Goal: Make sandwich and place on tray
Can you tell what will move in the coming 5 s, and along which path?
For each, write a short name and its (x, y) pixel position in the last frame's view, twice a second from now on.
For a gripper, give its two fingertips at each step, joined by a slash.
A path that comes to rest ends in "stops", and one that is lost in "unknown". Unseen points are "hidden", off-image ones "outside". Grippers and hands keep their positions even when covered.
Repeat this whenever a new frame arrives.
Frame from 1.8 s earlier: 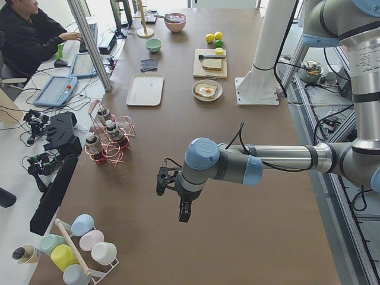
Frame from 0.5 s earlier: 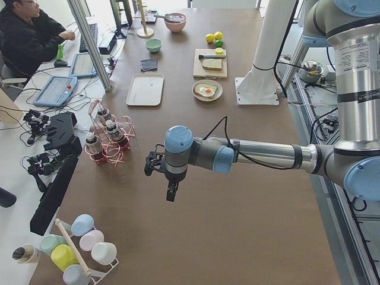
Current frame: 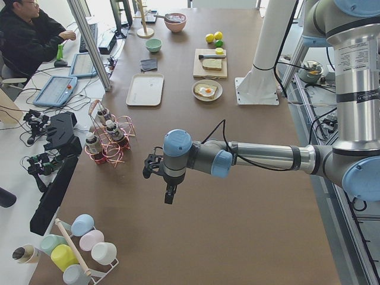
robot's left gripper: (170, 201)/(175, 181) (167, 203)/(173, 183) (166, 200)/(172, 181) (168, 201)/(174, 181) (169, 201)/(175, 181) (167, 203)/(173, 183) (164, 203)/(171, 183) (161, 199)/(169, 180) (152, 190)/(161, 172) (150, 163)/(156, 145) (162, 136)/(164, 116)

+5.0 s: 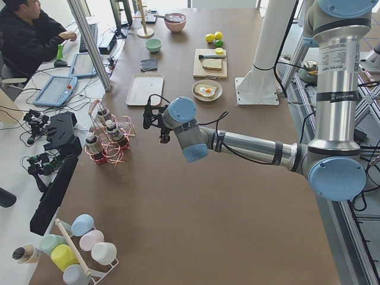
robot's left gripper: (162, 137)/(163, 117) (170, 124)/(170, 106) (173, 121)/(173, 103) (179, 121)/(178, 104) (182, 121)/(181, 105) stops
robot's right gripper: outside/(186, 1) (188, 3)/(188, 6) (188, 16)/(188, 19) (194, 35)/(194, 37) (203, 52)/(203, 52) (210, 58)/(210, 57) (213, 60)/(213, 59) (213, 62)/(213, 60) (213, 61)/(213, 59) stops

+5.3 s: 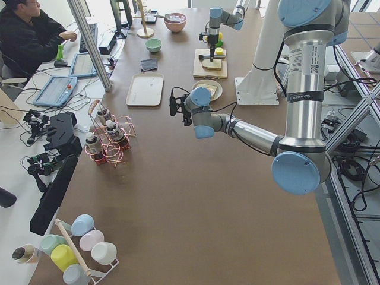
plain bread slice: (212, 64) (212, 64) (212, 63) (211, 62) (210, 61) (208, 67) (206, 76) (205, 84) (204, 86) stops
robot's left gripper: (183, 122)/(182, 106) (183, 122)/(182, 106) (183, 121)/(182, 106) (183, 121)/(182, 105) (183, 121)/(182, 105) (183, 122)/(182, 106) (183, 124)/(182, 108) (183, 124)/(182, 108) (181, 123)/(180, 107) (182, 119)/(182, 103) (187, 112)/(186, 97)
robot's right gripper: (211, 63)/(211, 60) (211, 63)/(211, 60) (211, 64)/(211, 63) (211, 63)/(211, 62) (209, 60)/(209, 59) (205, 67)/(205, 67) (204, 78)/(204, 78) (202, 84)/(202, 84) (202, 84)/(202, 83) (194, 72)/(196, 69) (180, 51)/(184, 49)

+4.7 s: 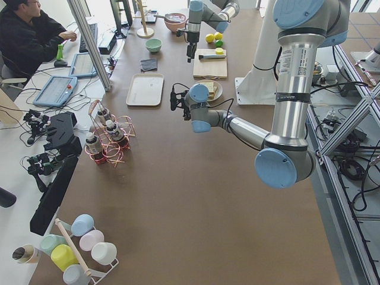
plain bread slice: (204, 87) (204, 87) (204, 87) (204, 87) (204, 87) (204, 87) (204, 87) (193, 82) (182, 76) (171, 70) (152, 79)
round plate with egg toast: (207, 90) (207, 90) (207, 90) (207, 90) (207, 90) (207, 90) (207, 90) (196, 85) (185, 79) (173, 73) (154, 81)
robot's left gripper: (184, 116)/(183, 101) (190, 110)/(190, 96) (200, 105)/(200, 96) (203, 101)/(203, 93) (205, 103)/(205, 96) (205, 104)/(205, 98) (205, 103)/(205, 99) (204, 99)/(204, 98) (199, 89)/(199, 89) (178, 85)/(178, 84) (156, 89)/(156, 89)
robot's right gripper: (189, 64)/(192, 61) (178, 46)/(182, 44) (178, 39)/(180, 37) stops

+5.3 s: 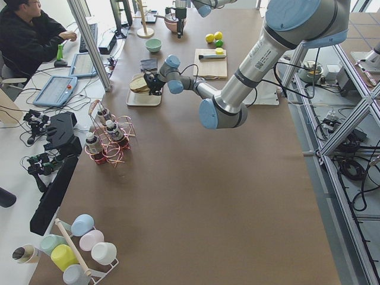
robot's left gripper: (150, 95)/(150, 94) (150, 97)/(149, 97) (151, 100)/(148, 94) (149, 99)/(145, 91) (155, 99)/(151, 86) (155, 114)/(154, 100) (143, 150)/(148, 133) (144, 186)/(151, 165) (153, 204)/(159, 182) (158, 210)/(163, 187) (159, 210)/(163, 187)
robot's right gripper: (179, 40)/(181, 37) (179, 40)/(181, 37) (179, 40)/(181, 38) (178, 40)/(180, 37) (178, 39)/(180, 36) (175, 31)/(177, 28) (176, 17)/(175, 11) (182, 2)/outside (187, 1)/outside stops

